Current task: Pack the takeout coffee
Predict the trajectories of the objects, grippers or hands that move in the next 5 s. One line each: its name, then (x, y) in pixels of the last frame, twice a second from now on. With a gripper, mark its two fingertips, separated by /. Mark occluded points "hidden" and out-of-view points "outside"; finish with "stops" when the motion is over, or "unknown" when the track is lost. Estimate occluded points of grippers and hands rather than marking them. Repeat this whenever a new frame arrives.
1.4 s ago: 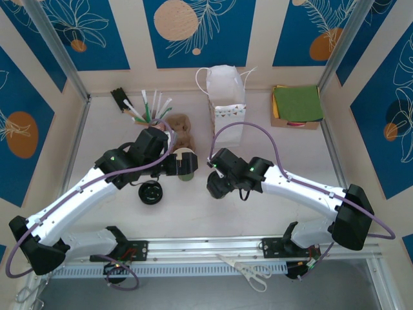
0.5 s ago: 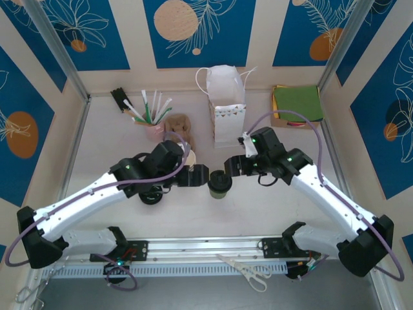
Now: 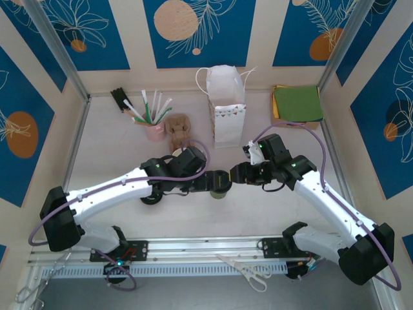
robot's left gripper: (199, 185)/(216, 183) (203, 184)/(216, 183) (204, 184)/(215, 182) (204, 182)/(214, 180) (205, 182)/(214, 181) (205, 182)/(214, 181) (205, 182)/(214, 181) (203, 178)/(211, 177) stops

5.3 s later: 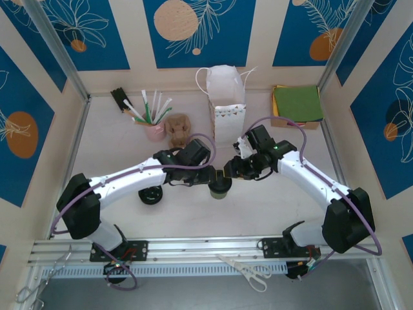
robot's left gripper: (204, 179)/(212, 178) (205, 180)/(213, 179) (205, 180)/(213, 179) (206, 181)/(214, 180) (204, 182)/(214, 180) (206, 185)/(216, 185) (207, 187)/(216, 186) (208, 187)/(216, 186) (207, 185)/(216, 185) (207, 183)/(216, 183) (209, 177)/(215, 178)
robot's right gripper: (225, 175)/(232, 176) (224, 172)/(231, 173) (224, 173)/(231, 174) (224, 173)/(231, 174) (225, 175)/(232, 176) (225, 181)/(233, 182) (227, 184)/(233, 184) (227, 184)/(233, 184) (227, 179)/(233, 180) (225, 175)/(232, 176) (226, 176)/(233, 177)

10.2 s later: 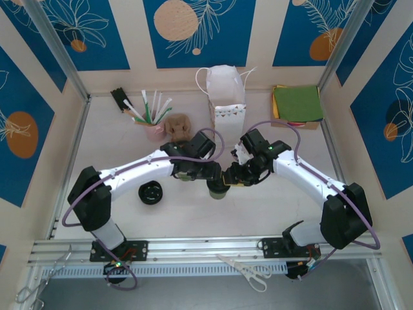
robot's left gripper: (206, 174)/(217, 175) (203, 171)/(218, 172) (192, 152)/(215, 152) (164, 138)/(187, 138) (158, 146)/(177, 145) (161, 148)/(177, 145) (169, 152)/(182, 149) (176, 146)/(189, 144) (174, 146)/(188, 143) (173, 142)/(187, 139) (172, 139)/(186, 136)
robot's right gripper: (226, 183)/(233, 184) (226, 177)/(236, 178) (229, 168)/(244, 169) (222, 149)/(246, 151) (203, 140)/(227, 139) (207, 136)/(231, 132) (216, 130)/(241, 129) (236, 107)/(253, 108) (236, 96)/(246, 97) (239, 98)/(250, 98) (243, 94)/(255, 95)

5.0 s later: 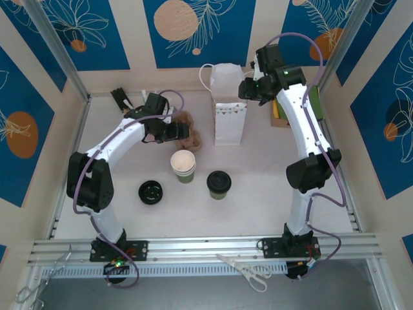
white paper bag: (228, 106) (228, 106) (235, 120) (239, 130) (241, 133) stops
robot's left gripper: (172, 139)/(186, 136) (170, 137)/(185, 134) (167, 135)/(182, 132) (167, 137)/(182, 135) (169, 139)/(183, 136) (177, 139)/(189, 137) (172, 141)/(183, 139) (176, 146)/(185, 145) (189, 148)/(197, 148) (190, 144)/(201, 143) (155, 123)/(179, 118)
robot's right gripper: (243, 94)/(255, 95) (242, 97)/(248, 97) (250, 103)/(250, 103) (266, 130)/(266, 130) (263, 130)/(273, 131) (253, 122)/(278, 124) (247, 120)/(271, 121) (245, 118)/(269, 120) (244, 118)/(268, 119) (233, 121)/(258, 118) (199, 118)/(213, 111)

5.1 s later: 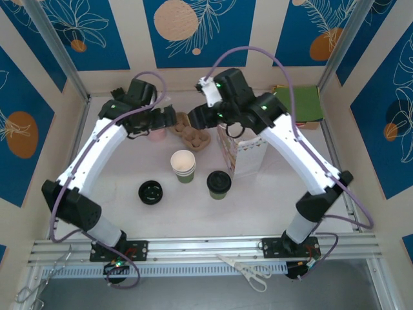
brown pulp cup carrier: (189, 132) (189, 132) (189, 132) (189, 132) (189, 132) (190, 133) (190, 134) (190, 134) (201, 139) stops
robot's left gripper: (147, 126)/(171, 120) (127, 142)/(152, 134) (126, 144)/(150, 136) (125, 146)/(150, 137) (126, 149)/(151, 140) (129, 150)/(153, 142) (132, 149)/(156, 141) (133, 149)/(156, 141) (133, 149)/(156, 141) (137, 152)/(160, 144) (138, 152)/(160, 144)
robot's right gripper: (192, 118)/(204, 112) (173, 123)/(183, 119) (183, 125)/(190, 122) (185, 132)/(192, 130) (193, 144)/(199, 142) (199, 148)/(206, 146) (200, 147)/(206, 145) (196, 141)/(202, 139) (206, 153)/(212, 151) (199, 144)/(206, 142) (195, 140)/(203, 137)

